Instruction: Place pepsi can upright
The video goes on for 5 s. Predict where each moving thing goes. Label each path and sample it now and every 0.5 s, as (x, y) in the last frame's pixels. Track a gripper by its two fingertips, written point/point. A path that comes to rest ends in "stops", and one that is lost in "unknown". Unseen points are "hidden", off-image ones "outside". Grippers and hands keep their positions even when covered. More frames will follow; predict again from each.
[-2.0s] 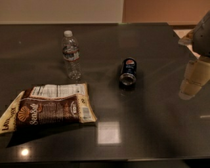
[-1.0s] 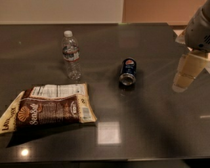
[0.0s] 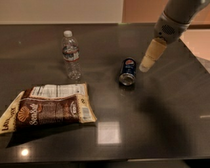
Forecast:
robot gripper: (143, 71)/(161, 39) (133, 69)/(156, 44) (126, 69)/(152, 52) (121, 68)/(153, 52) (119, 68)/(154, 52) (117, 68)/(154, 53) (114, 66)/(155, 54) (112, 64)/(154, 58) (108, 65)/(150, 64) (108, 70)/(144, 69) (114, 73)/(134, 72)

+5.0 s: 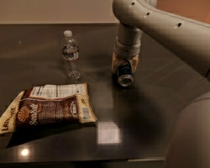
blue Pepsi can: (125, 73) (123, 70) (120, 67) (119, 61) (118, 57) (117, 53) (119, 52) (122, 54) (125, 56) (127, 57) (128, 59)
robot gripper: (114, 73)/(134, 72) (112, 70)/(132, 68) (109, 66)/(129, 63) (107, 63)/(123, 57) (105, 59)/(117, 51) (104, 53)/(113, 45) (106, 51)/(112, 42) (110, 53)/(116, 43) (114, 56)/(119, 45) (117, 58)/(122, 46) (119, 60)/(123, 48)

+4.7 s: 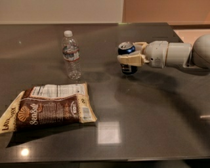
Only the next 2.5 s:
blue Pepsi can: (128, 58) (128, 60) (129, 61) (129, 63) (130, 63) (131, 64)
robot gripper: (118, 59)/(123, 47) (119, 60)/(124, 48) (120, 61)/(125, 50) (121, 63)/(126, 51) (121, 65)/(128, 50) (121, 68)/(129, 49)

